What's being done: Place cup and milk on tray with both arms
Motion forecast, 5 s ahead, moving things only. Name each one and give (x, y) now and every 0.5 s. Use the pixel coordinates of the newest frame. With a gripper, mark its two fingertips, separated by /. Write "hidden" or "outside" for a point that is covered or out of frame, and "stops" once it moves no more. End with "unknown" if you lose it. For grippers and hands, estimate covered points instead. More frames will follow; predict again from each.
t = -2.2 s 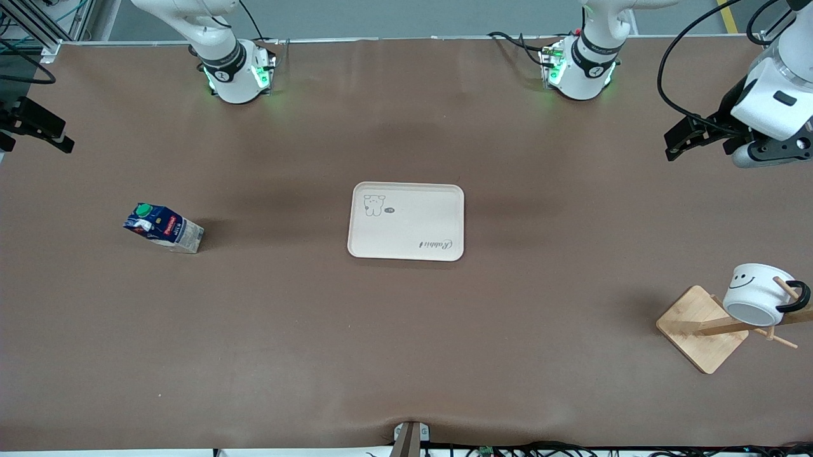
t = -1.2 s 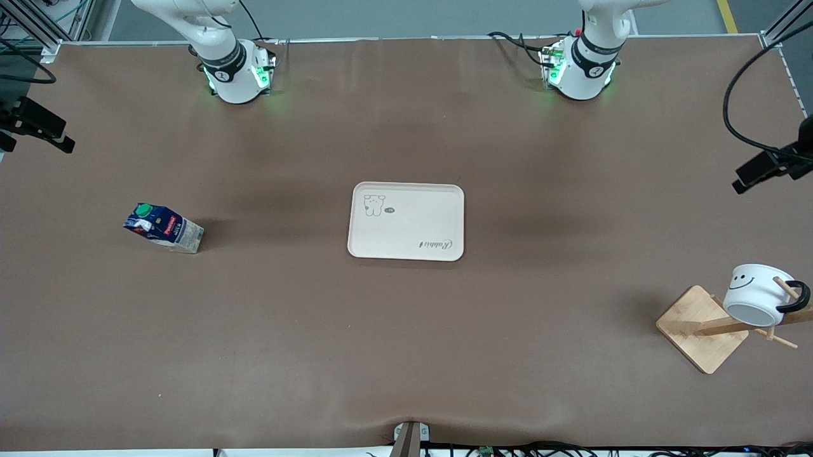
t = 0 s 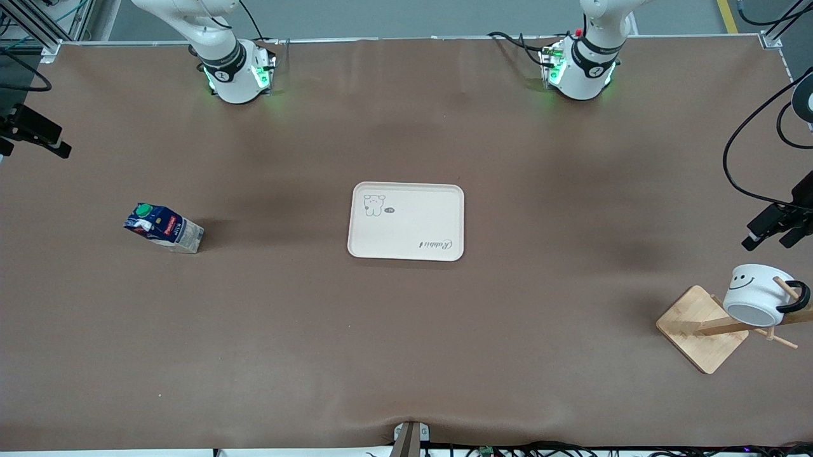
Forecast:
white smiley mug: (762, 294) (762, 294) (761, 298) (757, 293) (750, 282) (743, 270) (671, 254) (577, 240) (481, 213) (464, 213) (448, 212)
robot's left gripper: (748, 248)/(783, 245) (747, 271)/(781, 270) (747, 284)/(773, 284) (754, 287)/(764, 286) (746, 281)/(750, 281) (734, 259)/(737, 259) (661, 248)/(665, 247) (564, 239)/(567, 237) (464, 221)/(467, 219) (433, 214)/(435, 212) (433, 220)/(435, 218)
robot's right gripper: (13, 151)/(67, 153) (15, 154)/(68, 156) (15, 155)/(68, 157) (15, 155)/(69, 157) (16, 157)/(70, 158) (19, 163)/(72, 165) (19, 170)/(72, 172) (19, 170)/(71, 172) (17, 169)/(70, 171) (22, 173)/(74, 175) (56, 197)/(103, 199)

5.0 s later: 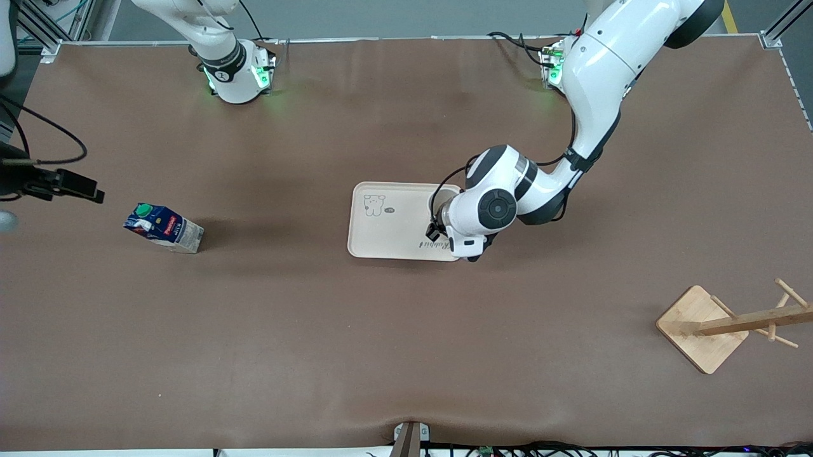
blue milk carton: (165, 228) (165, 228) (165, 228) (165, 228) (165, 228) (167, 224) (173, 215) (206, 208) (292, 205) (360, 214) (366, 217)
robot's left gripper: (434, 220)/(436, 217) (427, 238)/(441, 220) (468, 267)/(491, 237) (556, 280)/(585, 250) (627, 284)/(667, 264) (675, 271)/(724, 256) (680, 235)/(734, 220) (683, 182)/(740, 171) (679, 151)/(735, 145) (675, 142)/(731, 138) (667, 144)/(721, 143)
robot's right gripper: (54, 196)/(100, 198) (78, 210)/(118, 215) (98, 219)/(132, 225) (119, 215)/(151, 222) (129, 212)/(160, 218) (141, 219)/(164, 224) (136, 209)/(159, 212) (177, 197)/(202, 202) (270, 192)/(296, 201) (345, 205)/(370, 211) (351, 211)/(376, 216)

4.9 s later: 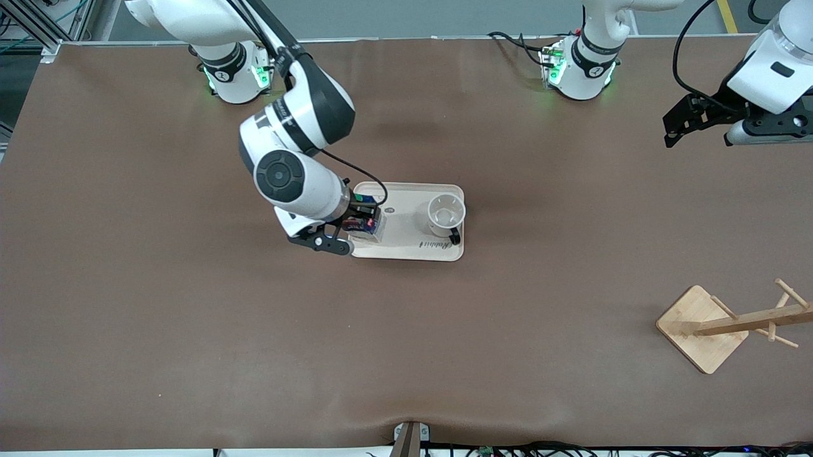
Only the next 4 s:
robot's right gripper: (344, 209)/(369, 214) (362, 206)/(386, 210) (359, 203)/(384, 207) (346, 200)/(383, 206) (293, 216)/(333, 227) (188, 210)/(230, 227) (75, 175)/(119, 186) (67, 163)/(115, 169) (56, 164)/(104, 170)

